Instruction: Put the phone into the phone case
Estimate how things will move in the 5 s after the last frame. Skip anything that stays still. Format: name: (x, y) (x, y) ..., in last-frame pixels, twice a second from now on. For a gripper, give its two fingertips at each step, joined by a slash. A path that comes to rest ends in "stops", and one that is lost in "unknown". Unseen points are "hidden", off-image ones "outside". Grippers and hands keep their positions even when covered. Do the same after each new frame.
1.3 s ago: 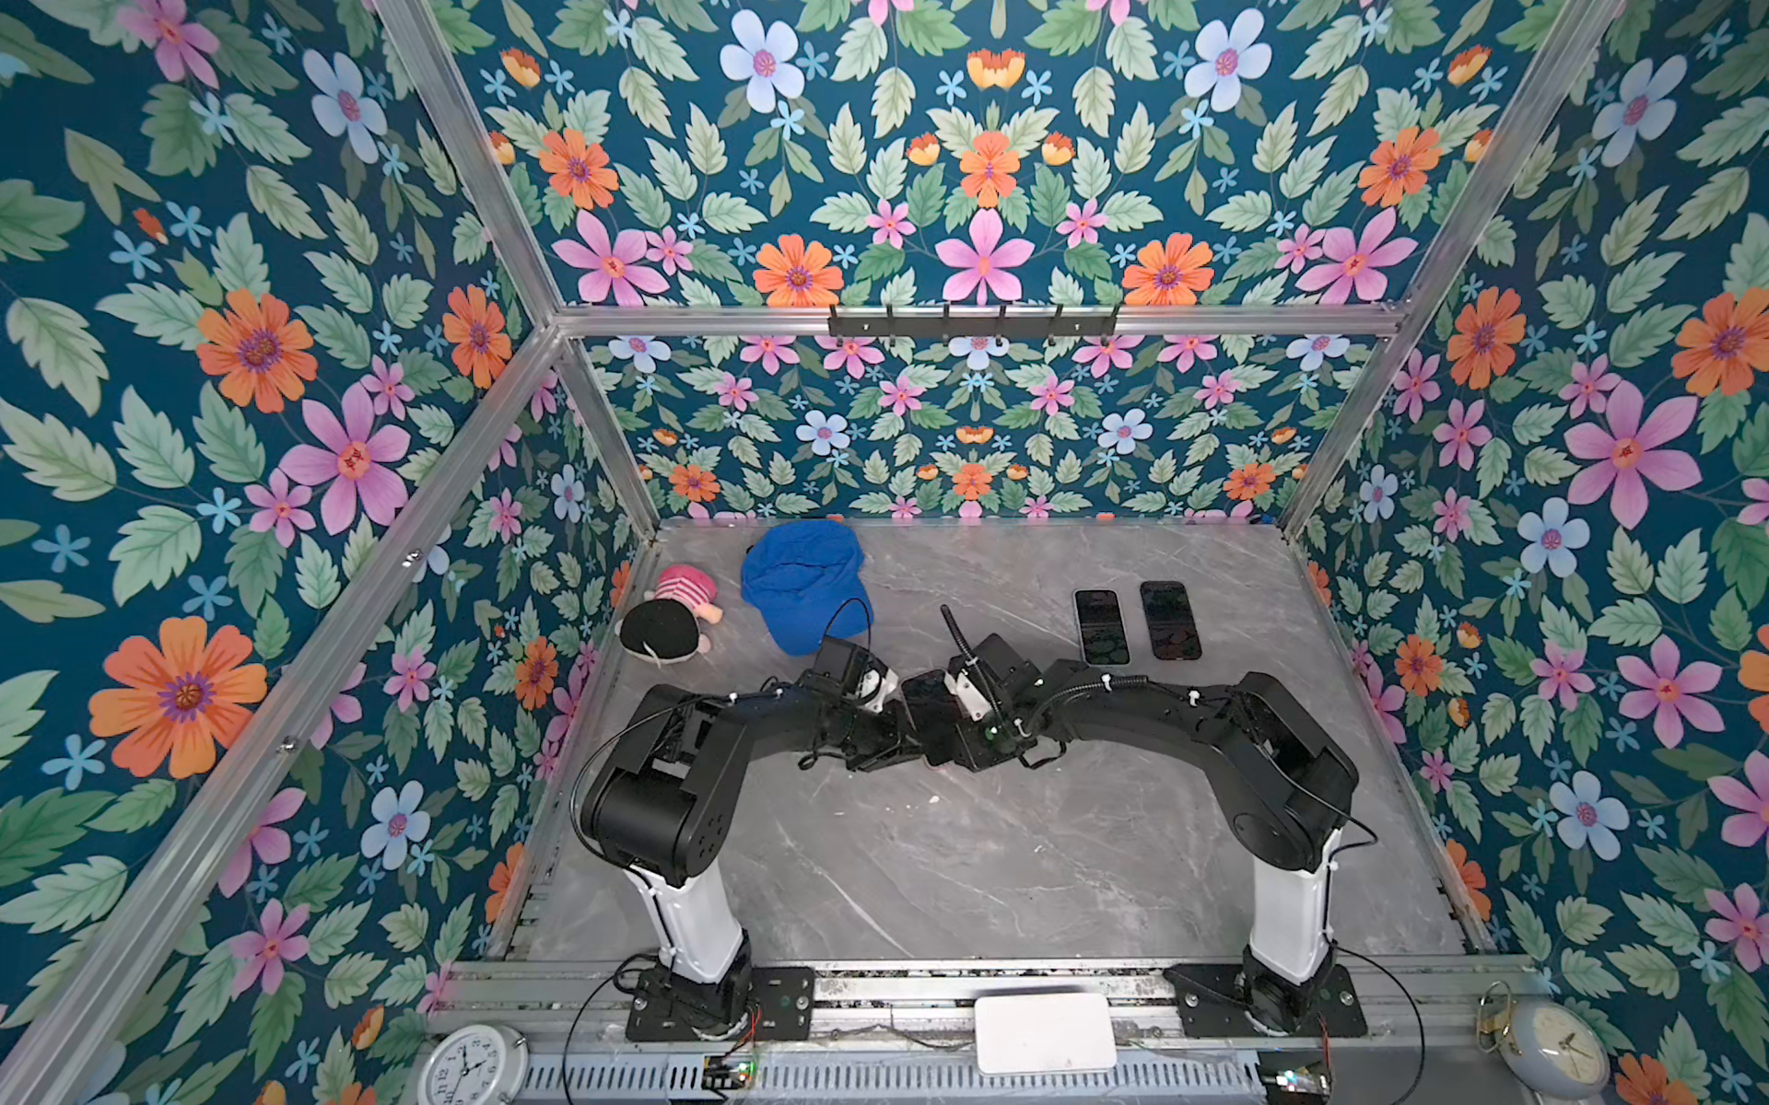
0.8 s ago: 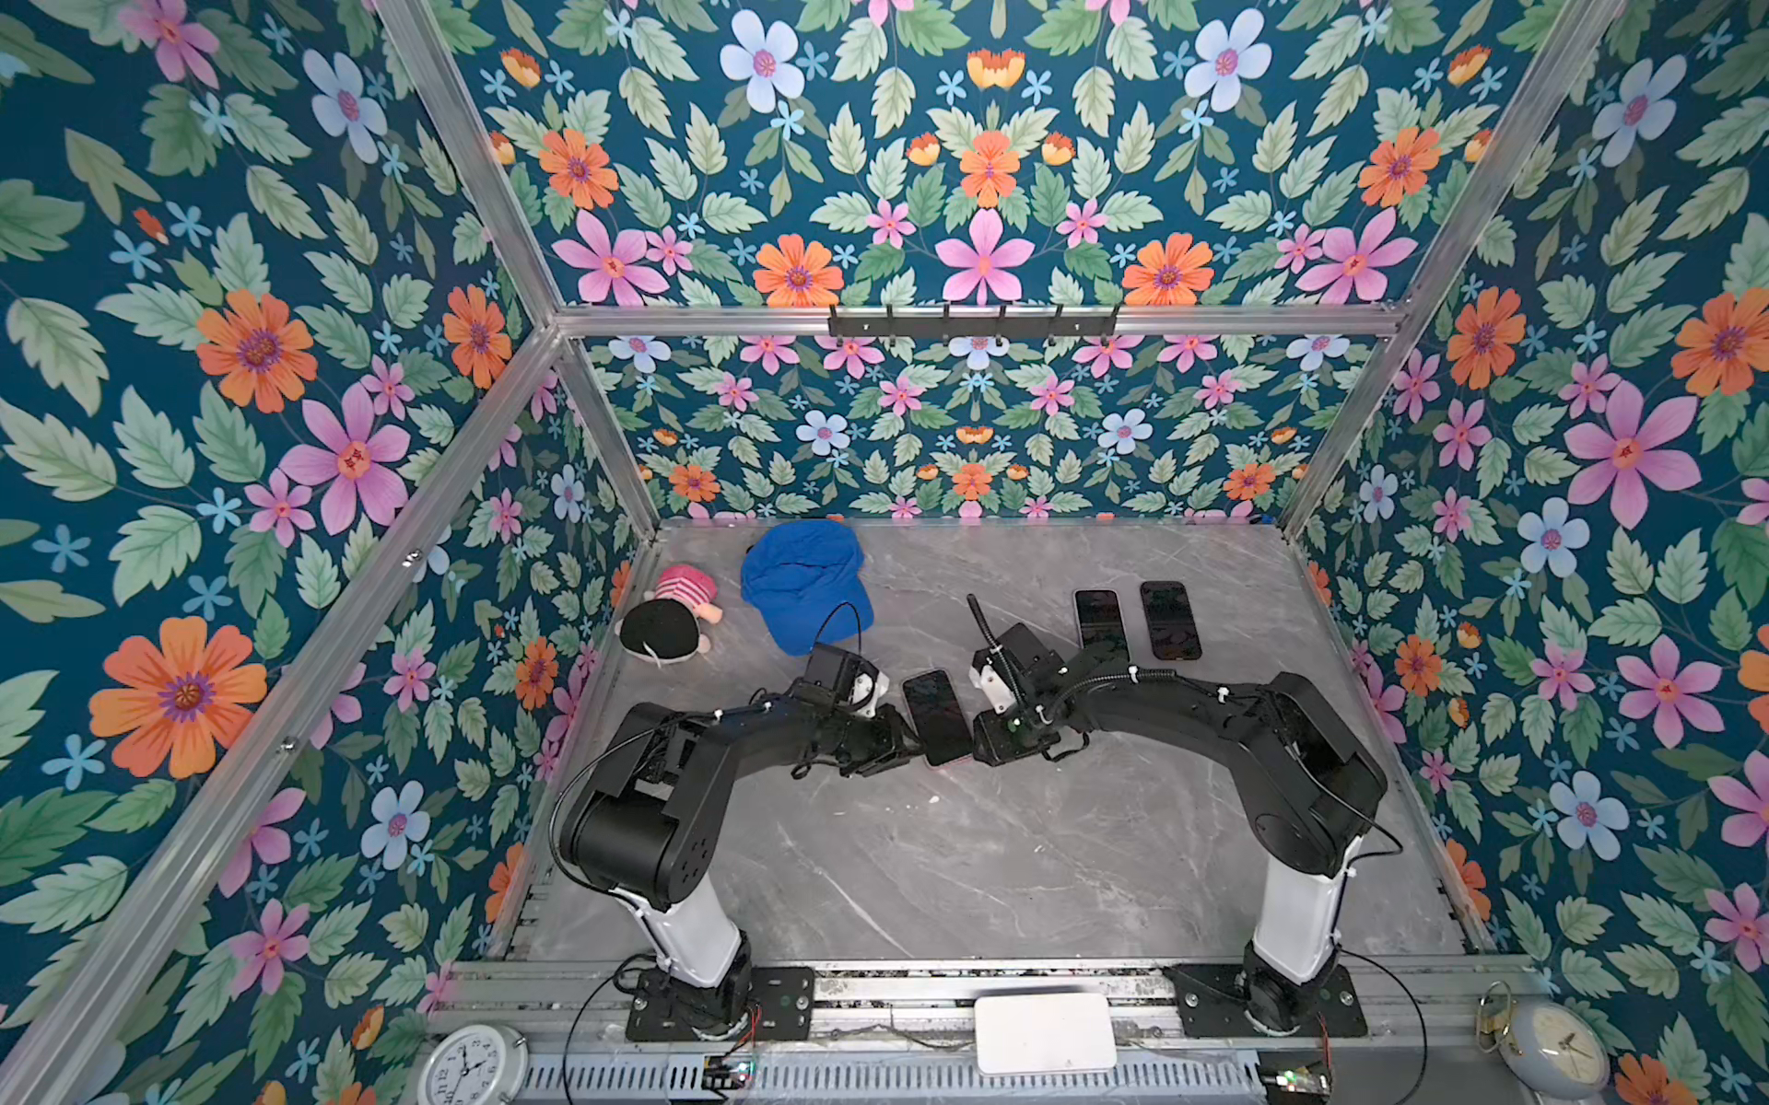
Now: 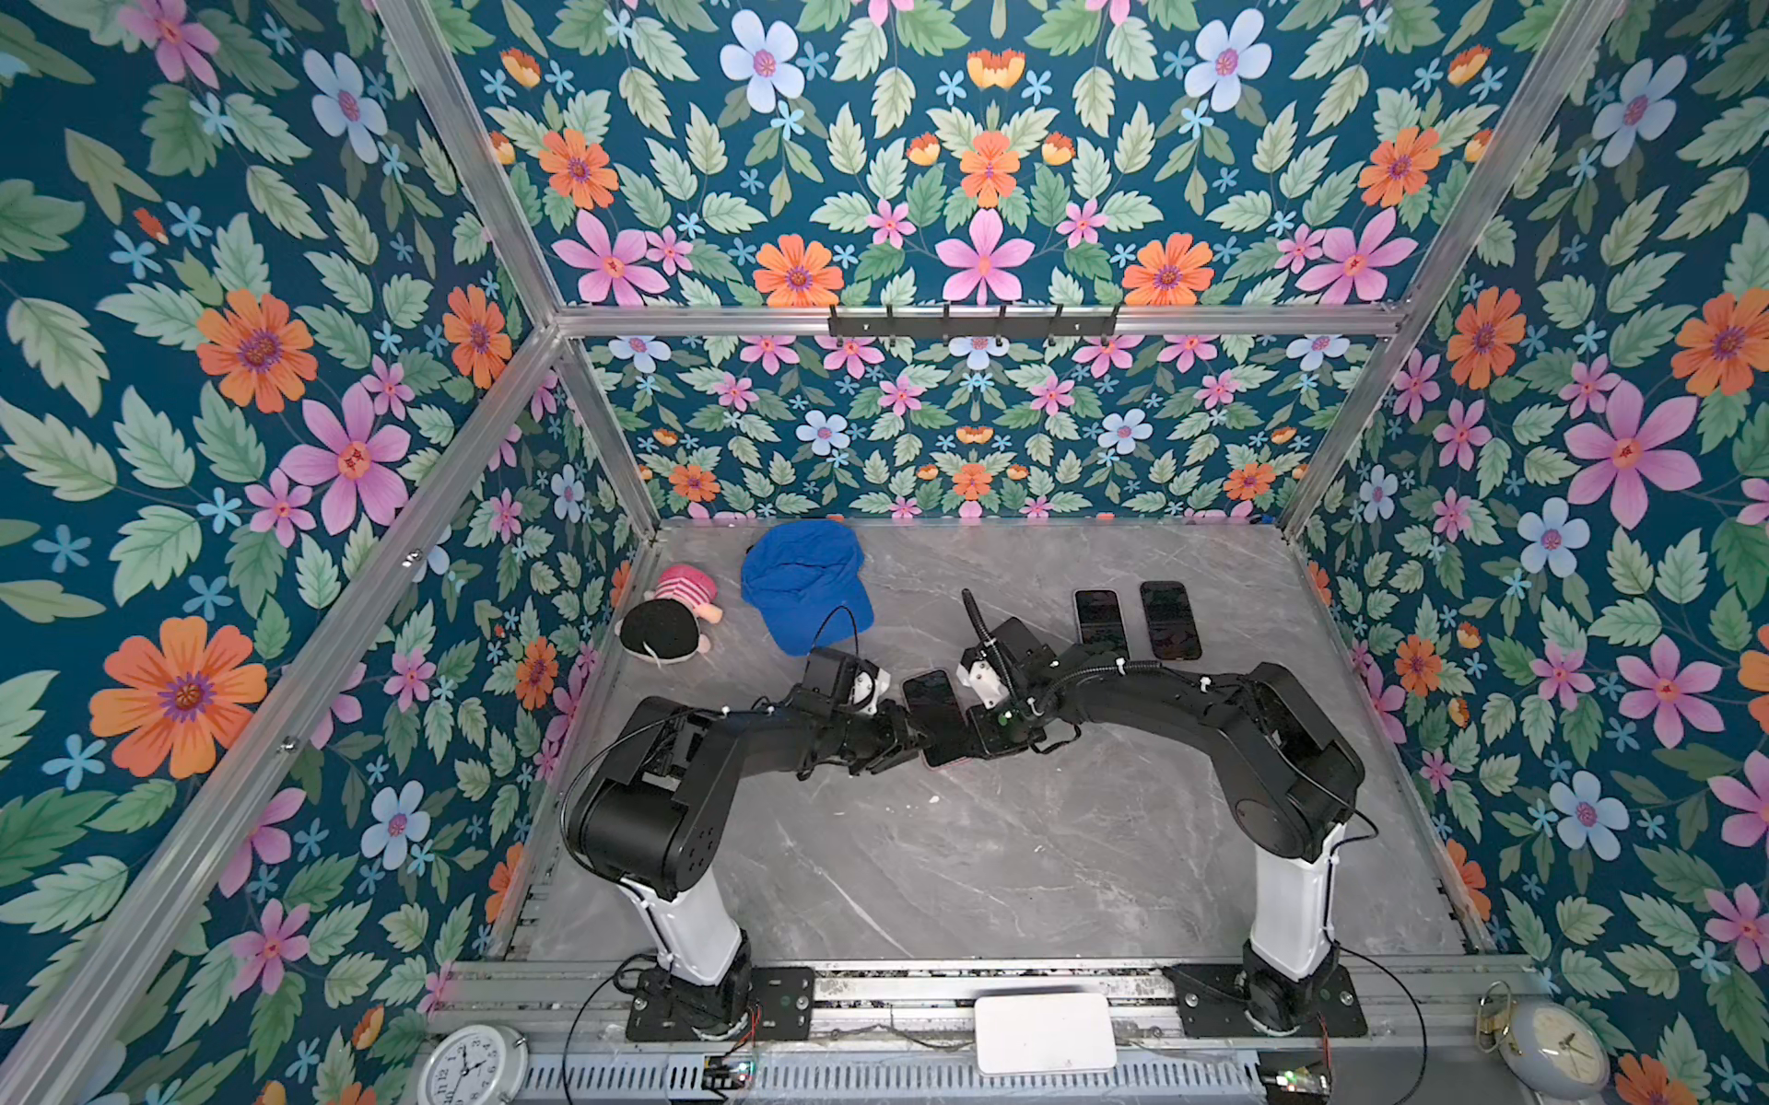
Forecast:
black smartphone: (937, 715) (937, 715) (937, 715) (939, 717) (944, 718) (951, 718) (951, 718) (958, 710) (993, 669) (1028, 627) (1029, 628)
black phone case: (937, 718) (937, 718) (937, 718) (939, 718) (944, 719) (951, 721) (951, 721) (958, 712) (993, 670) (1028, 627) (1029, 628)
robot's left gripper: (918, 752)/(933, 741) (922, 752)/(935, 743) (922, 751)/(934, 742) (918, 756)/(933, 747) (925, 754)/(940, 745) (919, 753)/(933, 744) (868, 750)/(902, 728) (859, 751)/(901, 726) (859, 749)/(901, 724) (882, 714)/(924, 691) (891, 704)/(932, 680)
robot's right gripper: (967, 752)/(976, 749) (968, 751)/(970, 751) (967, 751)/(972, 750) (960, 746)/(981, 743) (970, 752)/(975, 752) (966, 749)/(986, 747) (936, 731)/(992, 728) (921, 736)/(983, 731) (954, 729)/(1000, 727) (1009, 640)/(1052, 641) (1013, 643)/(1054, 643)

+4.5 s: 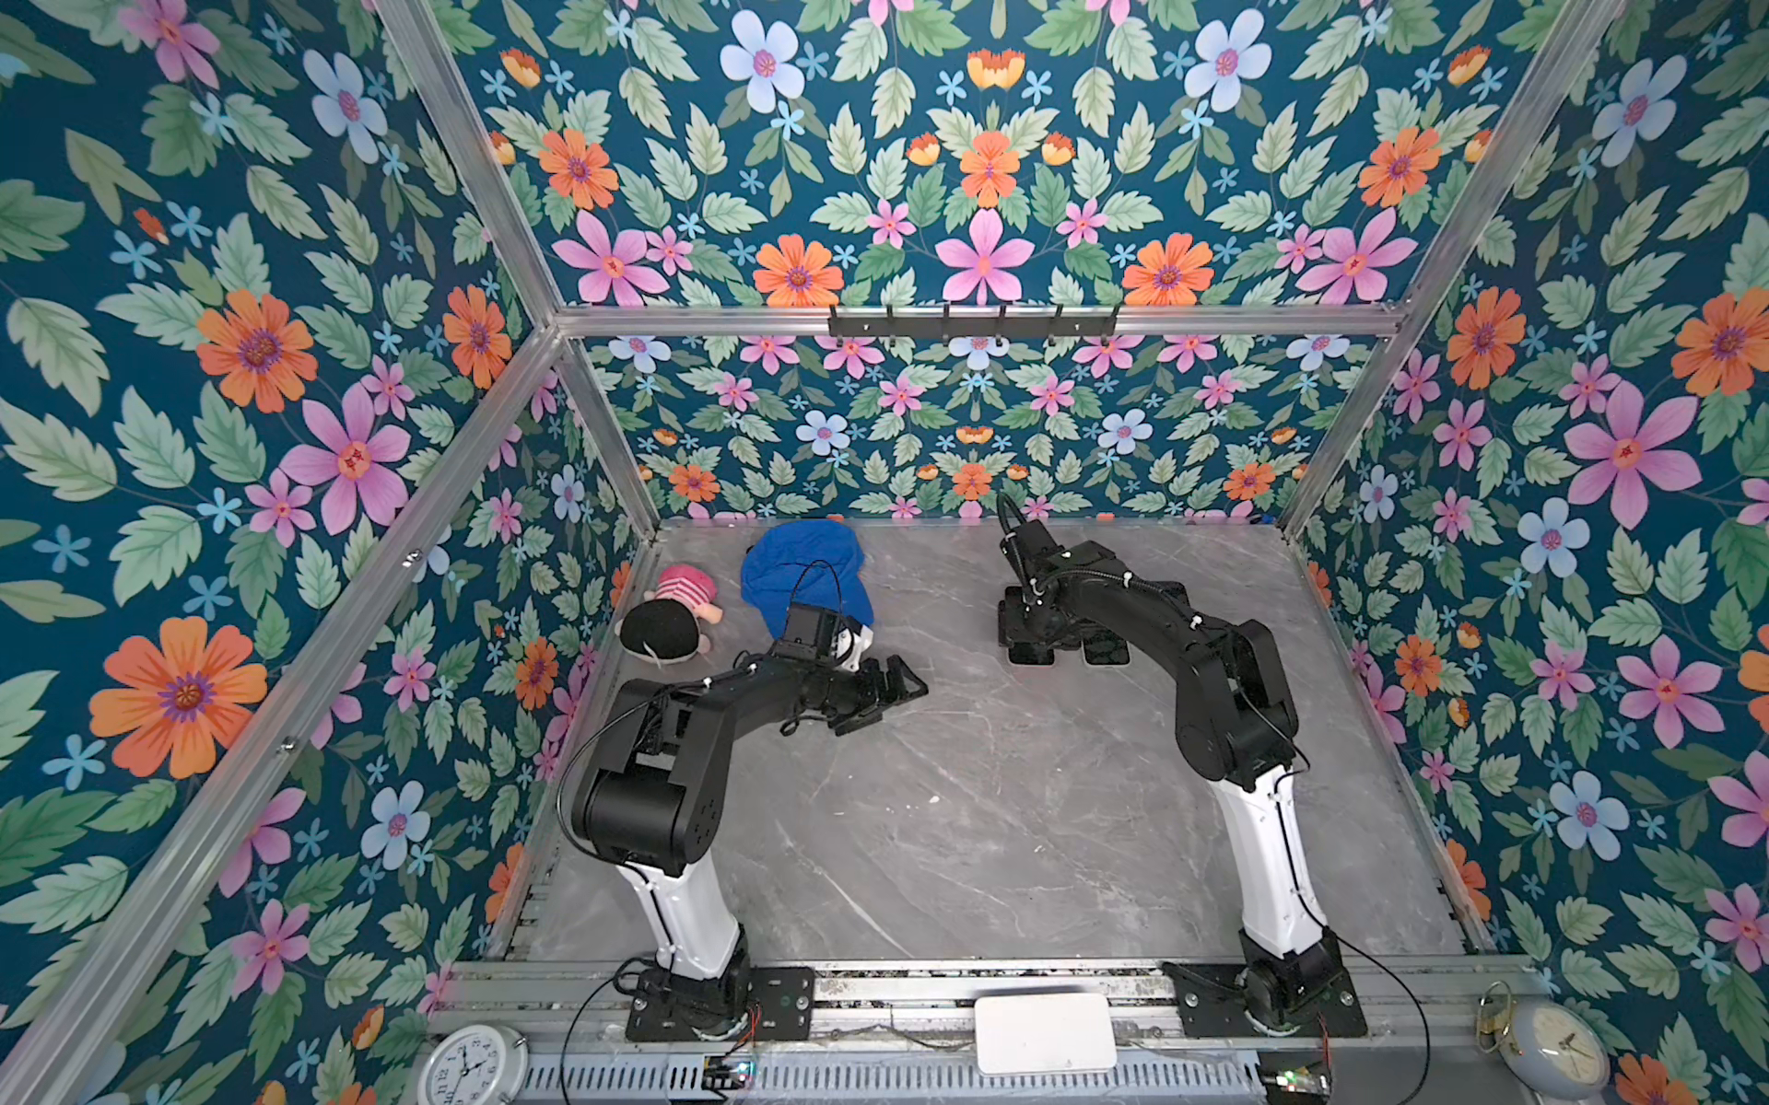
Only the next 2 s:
robot's left gripper: (882, 714)/(924, 691) (891, 704)/(932, 680) (892, 704)/(933, 682) (831, 678)/(887, 668) (723, 694)/(787, 690)
robot's right gripper: (1009, 640)/(1052, 641) (1013, 643)/(1054, 643) (1008, 644)/(1060, 645) (1065, 674)/(1127, 665) (1156, 684)/(1216, 679)

